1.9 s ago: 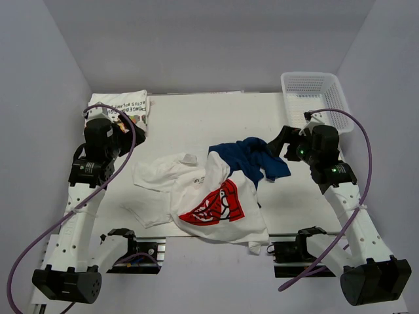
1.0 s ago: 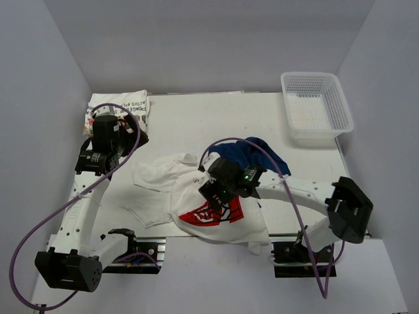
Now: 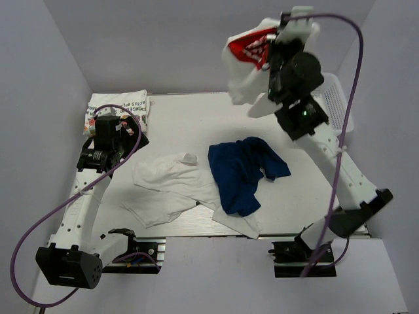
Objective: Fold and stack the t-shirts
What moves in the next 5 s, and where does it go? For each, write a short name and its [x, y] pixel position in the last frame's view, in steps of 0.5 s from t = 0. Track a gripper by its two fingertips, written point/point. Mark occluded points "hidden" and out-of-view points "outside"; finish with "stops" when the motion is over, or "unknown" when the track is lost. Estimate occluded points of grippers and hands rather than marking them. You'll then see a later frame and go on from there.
white t-shirt with red print: [262, 64] [320, 69] [305, 98] [329, 89] [333, 89] [311, 104] [308, 107] stops
dark blue t-shirt: [245, 171] [245, 171] [245, 171] [245, 171] [245, 171] [245, 171] [245, 171] [243, 170] [259, 103] [318, 66] [317, 97]
robot's left gripper: [126, 150]/[146, 138] [123, 149]/[143, 137] [121, 151]/[141, 139] [121, 151]/[141, 139] [121, 151]/[141, 139] [122, 150]/[142, 138] [130, 153]/[149, 141] [130, 158]/[149, 146] [134, 165]/[153, 153] [138, 167]/[156, 155] [140, 165]/[158, 155]
robot's right gripper: [284, 30]/[285, 30] [328, 36]/[329, 36] [334, 91]/[335, 91] [364, 61]/[365, 61] [352, 51]/[352, 51] [304, 91]/[324, 95] [227, 136]/[246, 131] [233, 157]/[233, 157] [272, 77]/[273, 77] [345, 18]/[346, 18] [313, 105]/[314, 105]

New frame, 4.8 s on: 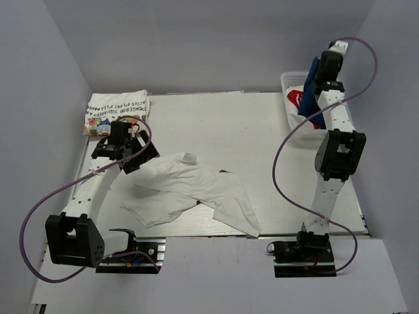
dark blue t-shirt: [317, 95] [318, 101] stops
white t-shirt with black print: [189, 194] [189, 194] [189, 194] [189, 193] [189, 185] [197, 155] [208, 124] [209, 156] [213, 182] [215, 179] [215, 179]
robot's left gripper: [140, 166]/[158, 155] [149, 158]/[167, 150] [179, 150]/[198, 149] [189, 160]/[189, 160] [180, 139]/[180, 139] [170, 122]/[170, 122] [107, 86]/[107, 86] [124, 73]/[124, 73] [144, 144]/[163, 137] [150, 190]/[169, 180] [175, 191]/[175, 191]
robot's right gripper: [322, 76]/[323, 76] [305, 88]/[324, 94] [253, 120]/[273, 120] [244, 183]/[263, 180] [236, 194]/[251, 190] [243, 148]/[243, 148] [310, 100]/[310, 100] [313, 91]/[313, 91] [261, 143]/[281, 143] [269, 148]/[289, 154] [273, 155]/[293, 162]

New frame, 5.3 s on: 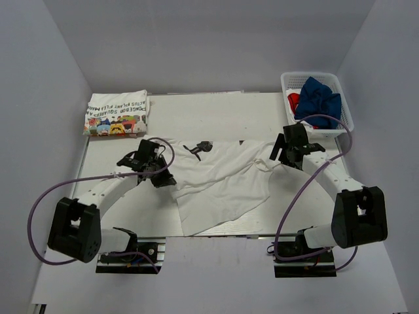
white t-shirt with black print: [215, 179] [216, 180] [216, 179] [218, 175] [227, 134] [225, 137] [235, 168] [227, 179] stops
robot's left gripper: [176, 182]/[176, 182] [176, 146]/[176, 146] [170, 136]/[170, 136] [165, 125]/[165, 125] [125, 87]/[125, 87] [60, 95]/[60, 95] [133, 90]/[133, 90] [140, 150]/[156, 140] [149, 150]/[164, 141] [157, 154]/[164, 151] [161, 142]/[163, 142]
robot's right gripper: [276, 158]/[295, 165] [272, 163]/[291, 169] [278, 166]/[297, 170] [289, 148]/[289, 148] [341, 81]/[341, 81] outside [318, 63]/[318, 63] [265, 124]/[284, 125] [261, 143]/[280, 146] [262, 162]/[281, 166] [261, 164]/[280, 168]

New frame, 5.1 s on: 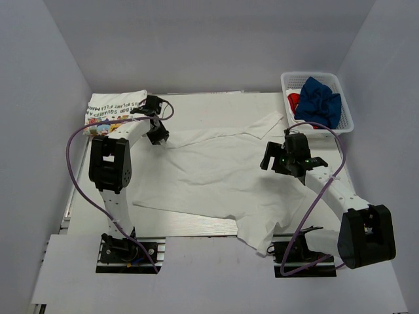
robot's left gripper: [160, 143]/[165, 141] [160, 138]/[164, 136] [163, 129]/[163, 129] [161, 108]/[175, 98] [168, 103]/[184, 95] [189, 158]/[207, 155] [184, 165]/[203, 164] [179, 170]/[199, 169] [178, 172]/[198, 171] [175, 176]/[195, 175] [175, 176]/[195, 175]
robot's right gripper: [261, 165]/[280, 169] [262, 166]/[281, 170] [264, 166]/[283, 170] [265, 160]/[285, 164] [258, 133]/[277, 138] [248, 128]/[265, 133] [243, 124]/[259, 130] [229, 92]/[239, 101] [219, 87]/[231, 94] [236, 100]/[252, 105] [229, 116]/[240, 118]

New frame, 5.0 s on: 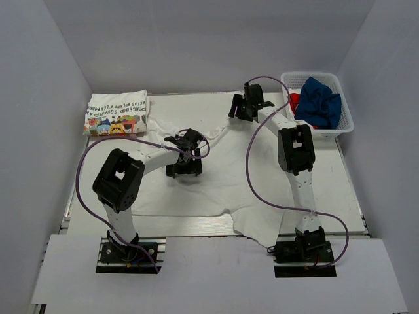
white t-shirt with black print: [220, 173] [220, 174] [216, 183] [221, 174] [221, 173] [221, 172] [221, 170] [221, 163] [221, 156] stops
robot's left gripper: [175, 176]/[195, 175] [176, 176]/[196, 175] [177, 177]/[197, 179] [180, 177]/[200, 179] [181, 170]/[201, 171] [173, 138]/[192, 134] [172, 133]/[189, 129] [164, 123]/[180, 115] [172, 114]/[189, 108] [133, 166]/[152, 152] [128, 205]/[143, 191]
robot's right gripper: [229, 115]/[241, 118] [236, 119]/[236, 119] [262, 154]/[262, 154] [242, 93]/[255, 103] [250, 124]/[267, 133] [249, 143]/[267, 149] [248, 144]/[265, 149] [255, 130]/[272, 136] [249, 122]/[267, 123] [240, 158]/[260, 154] [235, 202]/[255, 194]

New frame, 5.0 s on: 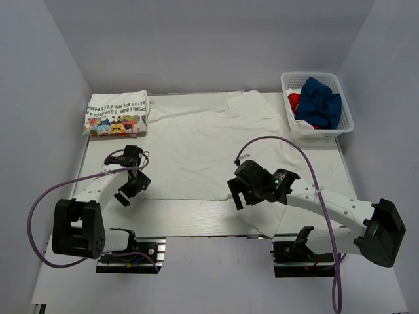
white t-shirt with black print: [221, 156] [221, 156] [221, 155] [220, 150] [219, 140] [218, 135] stops
robot's left gripper: [129, 204]/[143, 190] [142, 192]/[142, 192] [143, 192]/[143, 192] [144, 175]/[144, 175] [147, 159]/[147, 159] [137, 154]/[150, 141] [135, 155]/[150, 141] [148, 163]/[163, 150] [147, 163]/[162, 151] [144, 163]/[160, 152] [141, 165]/[157, 153]
robot's right gripper: [236, 203]/[256, 195] [245, 220]/[265, 213] [255, 219]/[258, 219] [255, 187]/[255, 187] [254, 147]/[254, 147] [249, 131]/[266, 127] [248, 152]/[267, 146] [246, 155]/[263, 149] [257, 137]/[275, 134] [258, 133]/[277, 128] [241, 156]/[255, 146]

